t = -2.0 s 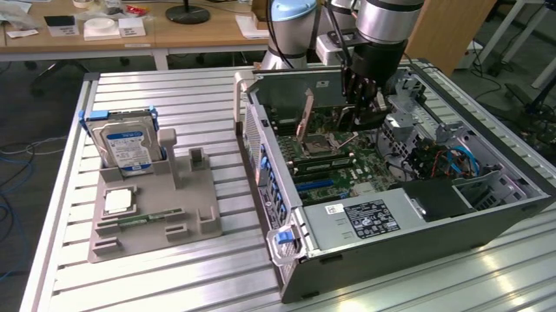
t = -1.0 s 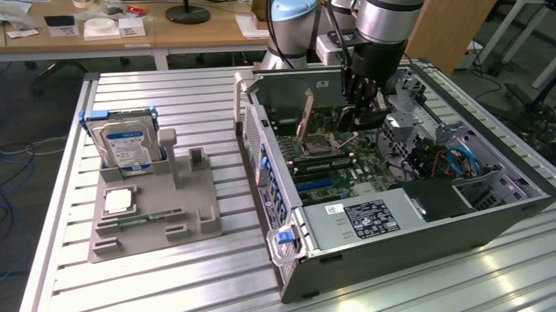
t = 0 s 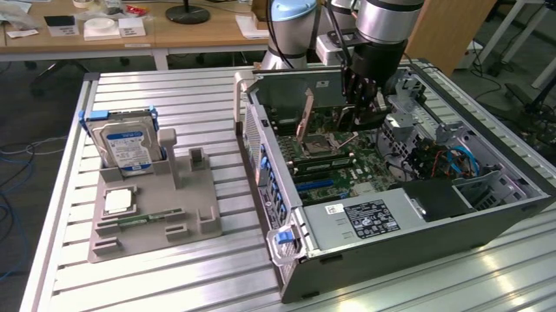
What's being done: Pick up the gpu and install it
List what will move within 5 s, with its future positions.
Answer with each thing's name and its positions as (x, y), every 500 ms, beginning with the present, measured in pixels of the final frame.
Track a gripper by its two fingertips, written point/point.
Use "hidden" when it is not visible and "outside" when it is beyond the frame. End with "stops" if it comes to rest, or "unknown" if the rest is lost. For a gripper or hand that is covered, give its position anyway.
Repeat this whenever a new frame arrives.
gripper: (349, 123)/(353, 130) (349, 123)/(353, 130) (349, 123)/(353, 130) (349, 123)/(353, 130) (349, 123)/(353, 130) (349, 123)/(353, 130) (349, 123)/(353, 130) (348, 124)/(352, 131) (346, 127)/(350, 134) (345, 130)/(349, 137) (343, 133)/(347, 140)

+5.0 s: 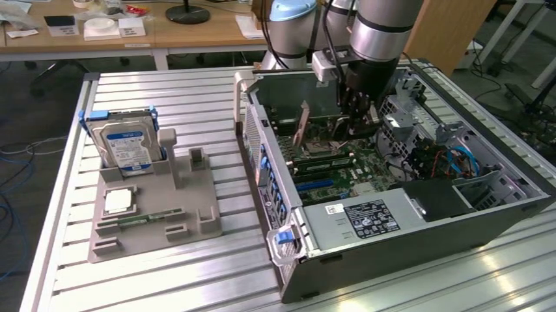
graphics card with metal bracket: (337, 130) (336, 133) (335, 136) (334, 140) (333, 143) (332, 147) (330, 150) (329, 154) (327, 157) (326, 161) (324, 163)
gripper: (343, 133)/(347, 140) (342, 136)/(345, 143) (341, 140)/(344, 147) (341, 143)/(344, 150) (340, 146)/(344, 153) (338, 148)/(342, 155) (334, 152)/(338, 159) (335, 157)/(339, 164) (333, 160)/(337, 167) (330, 162)/(334, 170) (331, 165)/(335, 173)

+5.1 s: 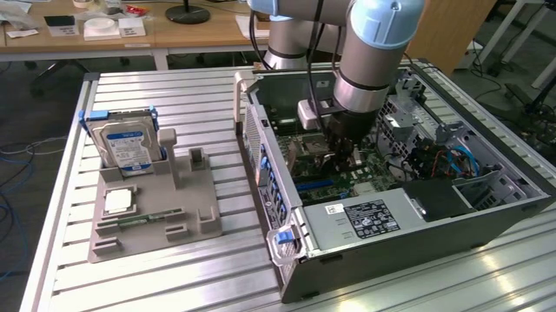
gripper: (332, 166)/(335, 174) (330, 167)/(333, 175) (330, 171)/(333, 179) (329, 173)/(332, 180) (327, 174)/(330, 181) (327, 175)/(330, 182) (327, 175)/(330, 182) (327, 174)/(330, 181) (326, 174)/(329, 181) stops

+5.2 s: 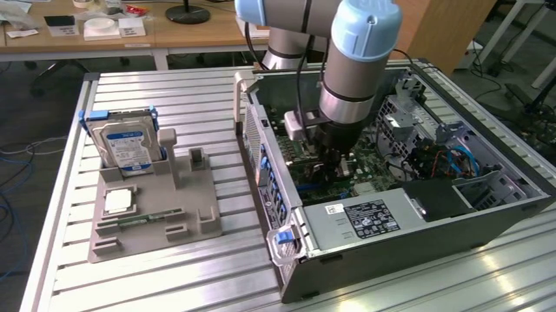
gripper: (322, 176)/(325, 184) (321, 177)/(324, 184) (320, 178)/(323, 186) (320, 178)/(323, 186) (320, 178)/(323, 186) (319, 180)/(322, 188) (318, 181)/(321, 188) (318, 181)/(321, 188) (319, 176)/(323, 186) (322, 166)/(326, 177) (324, 160)/(329, 171)

